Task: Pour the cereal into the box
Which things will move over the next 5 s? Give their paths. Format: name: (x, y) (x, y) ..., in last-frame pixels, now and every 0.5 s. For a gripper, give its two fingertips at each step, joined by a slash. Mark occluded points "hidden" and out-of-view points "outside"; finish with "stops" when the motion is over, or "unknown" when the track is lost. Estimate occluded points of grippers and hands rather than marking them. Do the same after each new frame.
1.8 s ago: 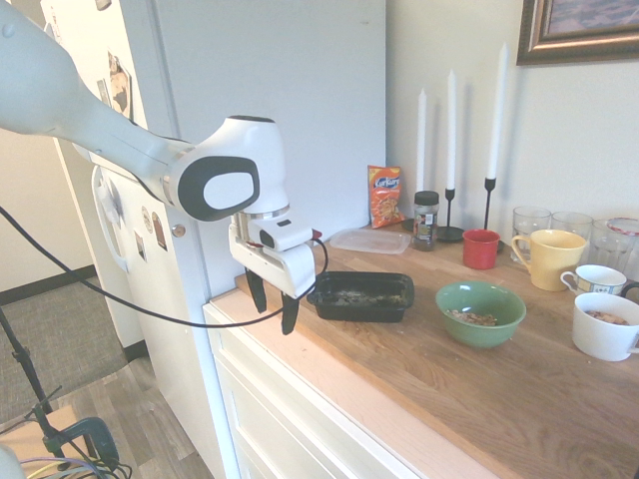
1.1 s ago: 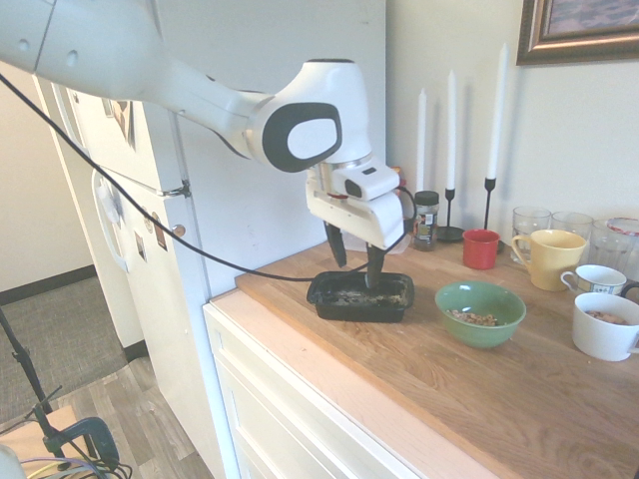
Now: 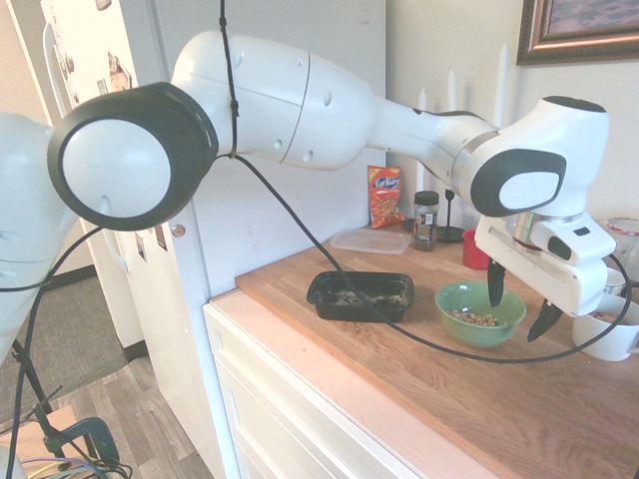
green bowl: (480, 313) (480, 313) (480, 313) (478, 312) (470, 306) (476, 299) (456, 257) (416, 245) (385, 256) (383, 261) (387, 263)
cereal: (472, 318) (472, 318) (472, 318) (471, 317) (466, 310) (470, 304) hidden hidden hidden hidden hidden
gripper: (533, 336)/(497, 304) (526, 360)/(492, 327) (522, 358)/(494, 329) (508, 345)/(493, 330) (495, 332)/(492, 329) (500, 322)/(498, 320) (505, 277)/(503, 276) (443, 237)/(441, 236) (404, 266)/(403, 265) (405, 258)/(403, 258) (413, 249)/(412, 250)

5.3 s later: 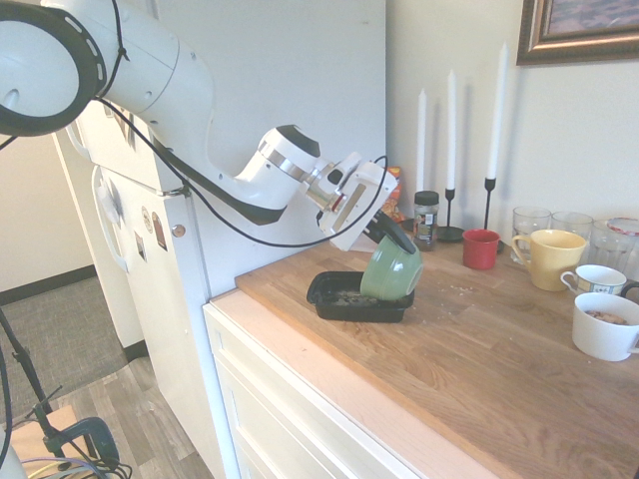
green bowl: (390, 266) (387, 257) (389, 253) (396, 248) (404, 242) (415, 237) (426, 233) (453, 249) (495, 292) (498, 313) (492, 314)
gripper: (411, 249)/(409, 251) (402, 234)/(401, 236) (399, 225)/(399, 227) (405, 220)/(404, 222) (402, 211)/(401, 214) (395, 207)/(394, 209) (425, 202)/(423, 203) (492, 254)/(489, 254) (536, 321)/(533, 319) (528, 337)/(526, 335) (519, 340)/(517, 338)

